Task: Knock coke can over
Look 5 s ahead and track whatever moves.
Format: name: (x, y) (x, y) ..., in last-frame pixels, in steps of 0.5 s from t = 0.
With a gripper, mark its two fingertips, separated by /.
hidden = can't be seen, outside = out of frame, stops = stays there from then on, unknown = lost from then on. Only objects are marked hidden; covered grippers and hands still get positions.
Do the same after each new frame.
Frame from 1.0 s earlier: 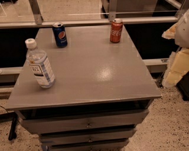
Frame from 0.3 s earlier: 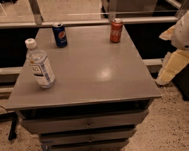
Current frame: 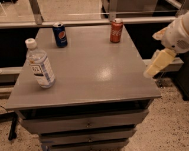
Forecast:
red coke can: (116, 31) (116, 31) (116, 31) (116, 31) (116, 31) (116, 31) (116, 31) (116, 31) (116, 31) (118, 29) (115, 26)
robot gripper: (146, 75)/(153, 36) (131, 67)/(144, 33) (123, 60)/(139, 29) (123, 59)/(140, 29) (120, 58)/(141, 32) (114, 50)/(139, 31) (111, 43)/(138, 29) (108, 40)/(131, 28) (106, 39)/(123, 27) (110, 34)/(120, 28) (109, 32)/(118, 25)

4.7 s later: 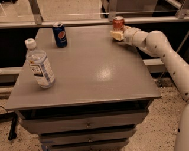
red coke can: (118, 28) (114, 25) (106, 20) (99, 32) (92, 43) (94, 50) (95, 52) (96, 54) (97, 54) stops
robot gripper: (111, 33)/(120, 27) (108, 31)/(117, 23) (101, 28)/(109, 17) (99, 41)/(100, 27) (97, 53)/(90, 37) (100, 58)/(90, 44) (102, 59)/(90, 47) (103, 59)/(89, 49) (110, 59)/(85, 46) (116, 58)/(82, 42) (117, 57)/(88, 36)

